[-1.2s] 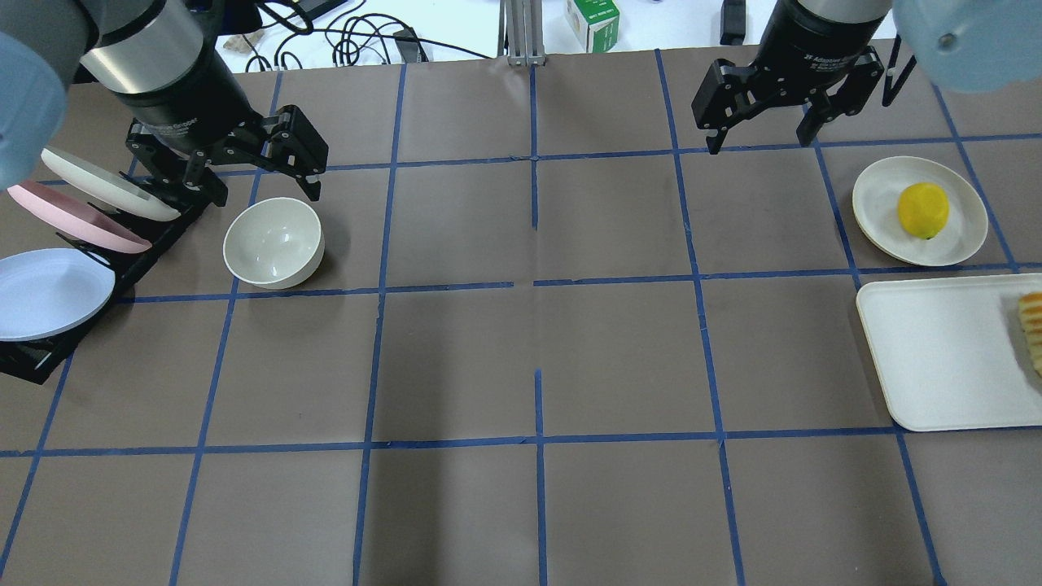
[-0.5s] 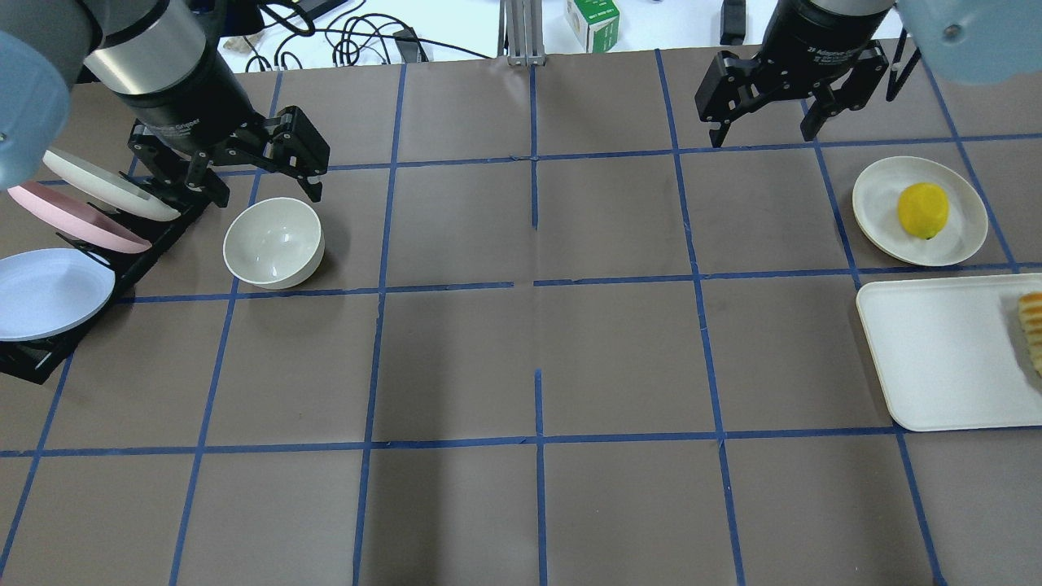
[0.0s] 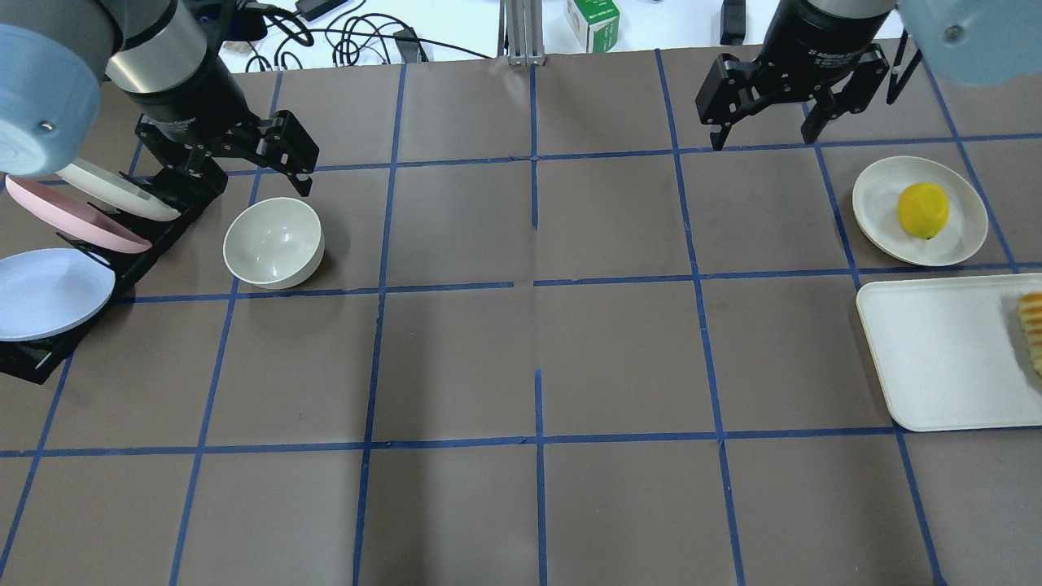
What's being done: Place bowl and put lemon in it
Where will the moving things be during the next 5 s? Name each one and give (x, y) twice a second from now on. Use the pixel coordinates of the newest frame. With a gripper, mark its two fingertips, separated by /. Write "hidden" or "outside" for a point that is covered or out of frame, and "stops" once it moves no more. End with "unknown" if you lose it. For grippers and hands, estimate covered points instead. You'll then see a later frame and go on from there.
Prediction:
white bowl: (274, 244) (274, 244) (274, 244) (274, 244) (280, 245) (367, 235) (489, 230) (536, 253) stops
yellow lemon: (923, 210) (923, 210) (923, 210) (923, 210) (923, 210) (925, 211) (927, 211) (930, 198) (894, 167) (741, 156) (626, 172)
robot's left gripper: (226, 187)/(302, 189) (208, 203)/(269, 205) (220, 231)/(273, 234) (215, 252)/(262, 253) (245, 256)/(252, 256) (300, 229)/(300, 229) (452, 240)/(452, 240) (494, 266)/(494, 266) (446, 232)/(482, 226) (344, 185)/(409, 184) (242, 182)/(319, 190)
robot's right gripper: (717, 144)/(801, 139) (719, 144)/(802, 139) (806, 112)/(891, 116) (924, 128)/(1003, 141) (918, 163)/(982, 169) (903, 191)/(961, 195) (905, 209)/(944, 211) (913, 192)/(952, 194) (850, 153)/(889, 152) (706, 148)/(746, 144) (598, 169)/(638, 168)

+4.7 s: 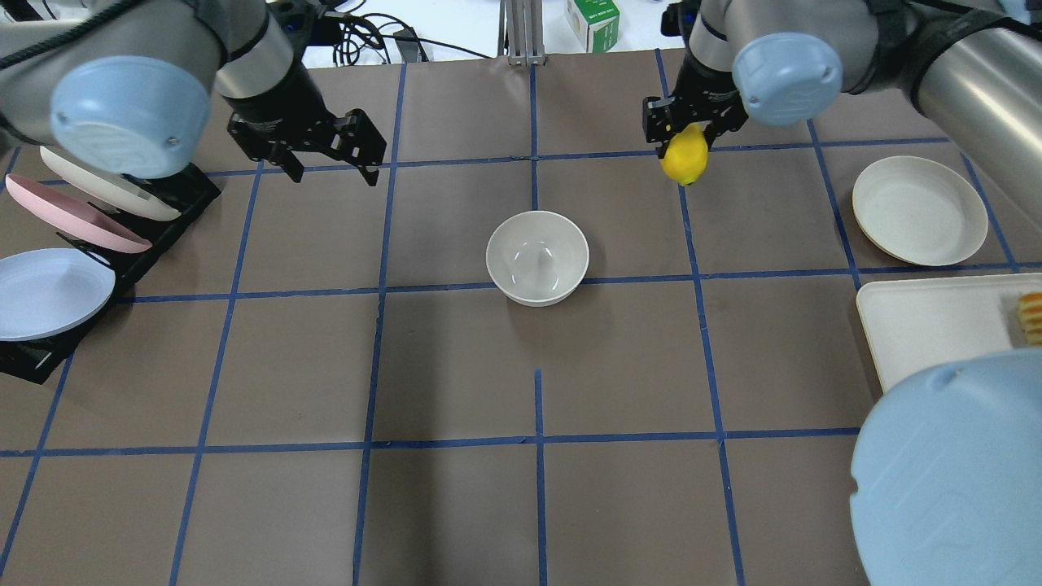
yellow lemon: (685, 155) (599, 180) (569, 201) (544, 248) (538, 259) stops
robot's left gripper: (307, 178)/(375, 180) (230, 188)/(309, 198) (227, 192)/(308, 200) (229, 188)/(309, 190) (215, 189)/(298, 181) (214, 188)/(296, 178) (213, 190)/(296, 181) (208, 180)/(292, 172) stops
robot's right gripper: (664, 154)/(703, 149) (576, 176)/(615, 177) (535, 217)/(574, 214) (525, 247)/(563, 243) (516, 256)/(555, 253) (507, 257)/(565, 252) (543, 192)/(608, 192) (666, 171)/(749, 181) (695, 181)/(784, 191) stops

